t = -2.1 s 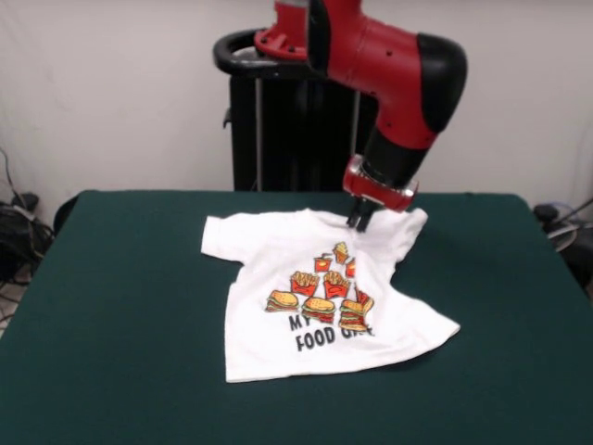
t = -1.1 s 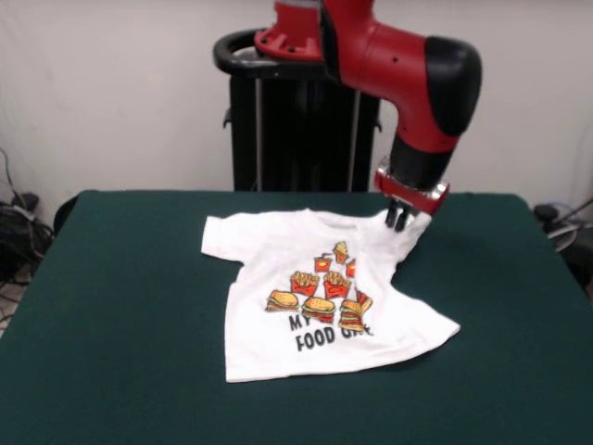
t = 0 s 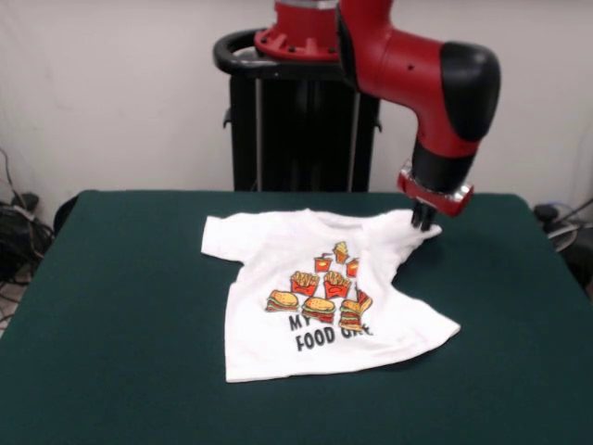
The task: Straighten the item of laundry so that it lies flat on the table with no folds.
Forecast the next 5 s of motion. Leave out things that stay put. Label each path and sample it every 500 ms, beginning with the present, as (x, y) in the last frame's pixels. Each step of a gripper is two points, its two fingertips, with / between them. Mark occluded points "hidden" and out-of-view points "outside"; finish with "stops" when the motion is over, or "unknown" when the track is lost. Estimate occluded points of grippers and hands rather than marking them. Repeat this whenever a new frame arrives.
gripper: (421, 227)/(421, 227) (427, 194)/(427, 194) (411, 170)/(411, 170) (378, 218)/(378, 218) (365, 233)/(365, 233) (362, 234)/(362, 234) (362, 236)/(362, 236) (367, 242)/(367, 242) (400, 245)/(400, 245) (430, 234)/(430, 234) (440, 231)/(440, 231)

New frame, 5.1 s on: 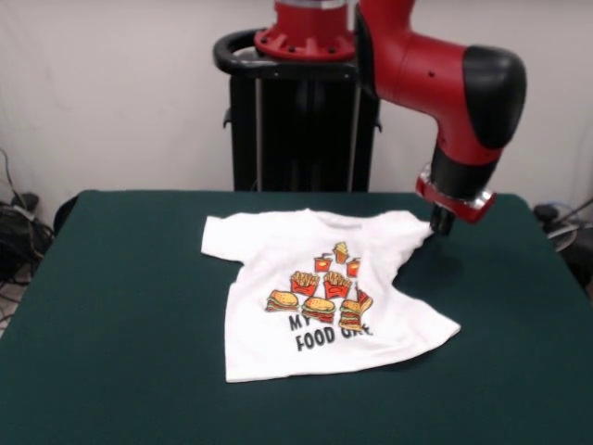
white T-shirt with fast-food print: (323, 292) (323, 292) (323, 292) (322, 292) (322, 292) (322, 292) (322, 292) (322, 292) (324, 292) (333, 293) (366, 292)
gripper: (438, 229)/(438, 229) (420, 228)/(420, 228) (391, 249)/(391, 249) (351, 258)/(351, 258) (339, 252)/(339, 252) (331, 251)/(331, 251) (356, 262)/(356, 262) (360, 265)/(360, 265) (365, 266)/(365, 266) (371, 267)/(371, 267) (419, 271)/(419, 271)

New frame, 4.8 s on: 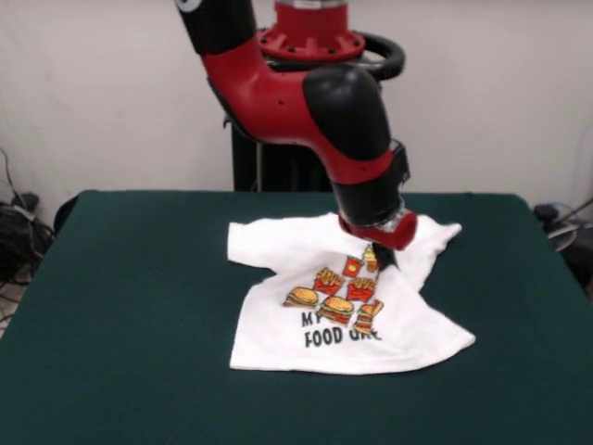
white T-shirt with fast-food print: (345, 293) (399, 290) (423, 287) (419, 287) (401, 285) (384, 286) (380, 287) (386, 289) (392, 288) (396, 287) (397, 287)
gripper: (393, 270)/(393, 270) (458, 267)/(458, 267) (472, 263)/(472, 263) (461, 265)/(461, 265) (411, 270)/(411, 270) (372, 267)/(372, 267) (367, 274)/(367, 274) (378, 275)/(378, 275) (422, 271)/(422, 271) (455, 269)/(455, 269) (463, 269)/(463, 269)

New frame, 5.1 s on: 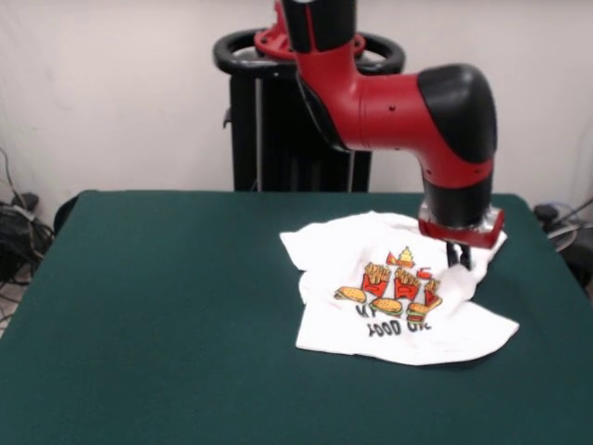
white T-shirt with fast-food print: (397, 287) (398, 287) (403, 286) (406, 286) (410, 285) (413, 284) (413, 284) (413, 284) (409, 285) stops
gripper: (464, 269)/(464, 269) (482, 271)/(482, 271) (505, 270)/(505, 270) (524, 266)/(524, 266) (529, 260)/(529, 260) (484, 257)/(484, 257) (443, 276)/(443, 276) (412, 308)/(412, 308) (371, 312)/(371, 312) (361, 311)/(361, 311) (362, 310)/(362, 310)

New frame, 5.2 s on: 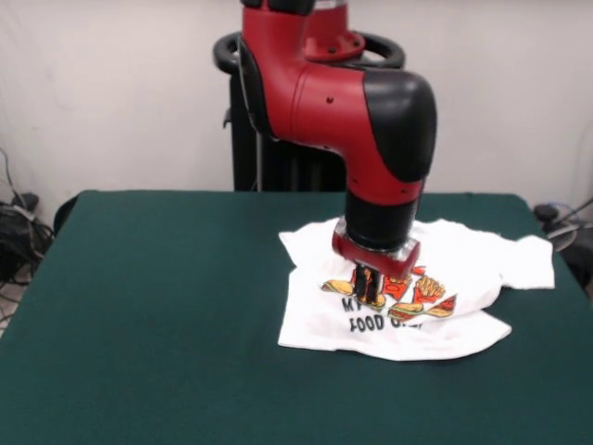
gripper: (366, 302)/(366, 302) (369, 268)/(369, 268) (352, 316)/(352, 316) (351, 321)/(351, 321) (351, 322)/(351, 322) (353, 317)/(353, 317) (367, 279)/(367, 279) (368, 310)/(368, 310) (371, 351)/(371, 351) (370, 353)/(370, 353) (368, 358)/(368, 358)

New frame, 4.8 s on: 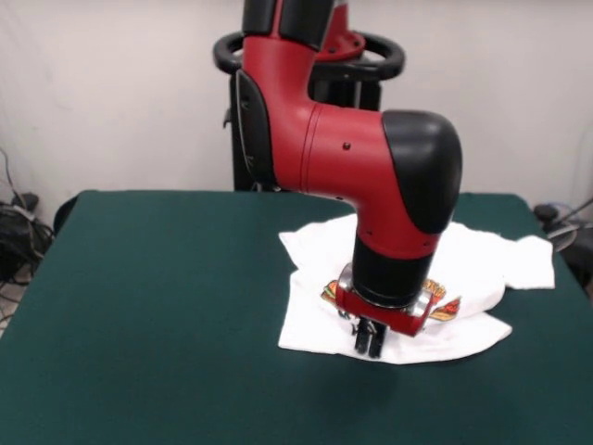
white T-shirt with fast-food print: (405, 287) (404, 289) (404, 291) (400, 298) (393, 322) (396, 316) (396, 314) (396, 314) (396, 314) (395, 314) (390, 311)
gripper: (370, 355)/(370, 355) (366, 362)/(366, 362) (364, 365)/(364, 365) (355, 380)/(355, 380) (344, 426)/(344, 426) (336, 394)/(336, 394) (317, 304)/(317, 304) (285, 316)/(285, 316) (313, 331)/(313, 331) (336, 304)/(336, 304) (338, 278)/(338, 278)

